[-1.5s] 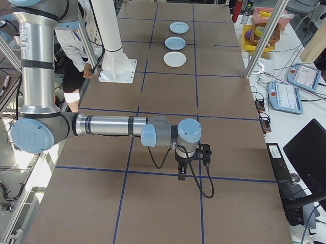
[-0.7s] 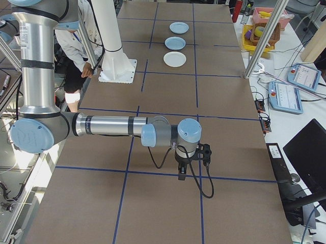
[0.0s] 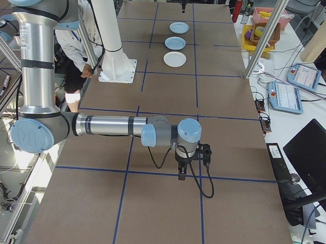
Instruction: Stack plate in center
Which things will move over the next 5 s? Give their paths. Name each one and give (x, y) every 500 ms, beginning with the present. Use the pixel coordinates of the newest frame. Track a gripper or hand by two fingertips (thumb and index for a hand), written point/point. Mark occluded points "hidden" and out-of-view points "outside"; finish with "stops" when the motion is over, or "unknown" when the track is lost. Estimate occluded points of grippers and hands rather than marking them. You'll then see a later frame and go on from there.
light blue plate: (179, 27) (179, 27) (179, 27) (179, 28) (179, 28) (179, 28) (181, 29) (184, 30) (181, 34) (177, 39) (175, 43)
left gripper: (183, 13)/(183, 12) (181, 17)/(181, 16) (180, 21)/(180, 20) (178, 24)/(178, 22) (179, 24)/(179, 23) (179, 24)/(179, 23) (180, 24)/(180, 23) (182, 25)/(182, 24) (179, 29)/(179, 28) (177, 31)/(177, 30) (175, 35)/(175, 33)

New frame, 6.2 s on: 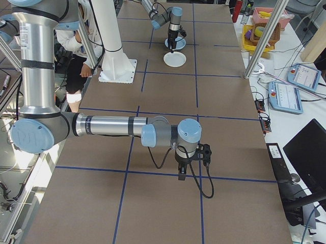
white plate: (175, 59) (173, 60) (172, 60) (170, 59) (173, 50) (175, 45) (175, 43) stops
left gripper: (172, 53)/(172, 51) (170, 53)/(170, 52) (168, 53)/(168, 52) (167, 52)/(167, 51) (171, 43)/(171, 42) (173, 37)/(173, 36) (174, 34)/(174, 32) (177, 26)/(177, 25) (181, 20)/(181, 19) outside outside
hand on the left: (79, 33)/(80, 30) (82, 35)/(84, 34) (82, 42)/(85, 42) (81, 54)/(81, 57) (83, 53)/(85, 57) (84, 52)/(86, 56) (85, 52)/(87, 56) (85, 55)/(86, 59) (84, 58)/(85, 63) (80, 63)/(81, 68) (77, 67)/(77, 72)
hand on the right: (91, 73)/(88, 77) (91, 73)/(88, 77) (91, 73)/(87, 77) (90, 72)/(87, 76) (88, 69)/(84, 73) (88, 69)/(83, 73) (88, 70)/(83, 74) (87, 70)/(83, 74) (87, 70)/(83, 74) (84, 70)/(81, 75) (82, 70)/(79, 75)

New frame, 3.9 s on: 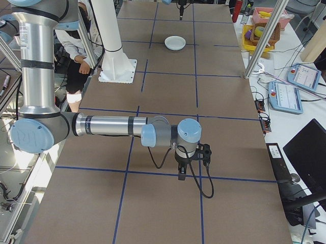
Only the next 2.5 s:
hand on the left: (85, 57)/(86, 62) (81, 62)/(82, 66) (77, 66)/(77, 71) (78, 68)/(78, 73) (80, 69)/(79, 74) (81, 71)/(80, 75)

